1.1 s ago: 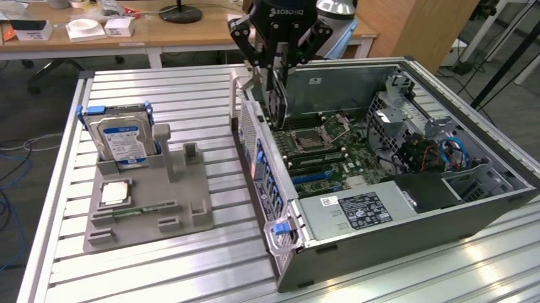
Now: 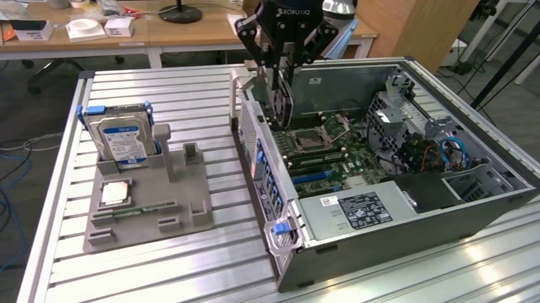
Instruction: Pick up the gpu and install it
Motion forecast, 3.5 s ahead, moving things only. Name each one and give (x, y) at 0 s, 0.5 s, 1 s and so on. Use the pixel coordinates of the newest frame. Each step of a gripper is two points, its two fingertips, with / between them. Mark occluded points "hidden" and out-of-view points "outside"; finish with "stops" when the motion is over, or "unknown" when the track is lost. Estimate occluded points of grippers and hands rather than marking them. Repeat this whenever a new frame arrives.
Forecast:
black graphics card: (282, 98) (286, 97) (289, 97) (293, 96) (297, 96) (301, 96) (305, 96) (308, 96)
gripper: (286, 87)/(275, 88) (288, 87)/(278, 88) (291, 87)/(280, 88) (295, 87)/(285, 87) (301, 86)/(291, 87) (304, 86)/(294, 86) (308, 86)/(298, 86) (312, 85)/(302, 86)

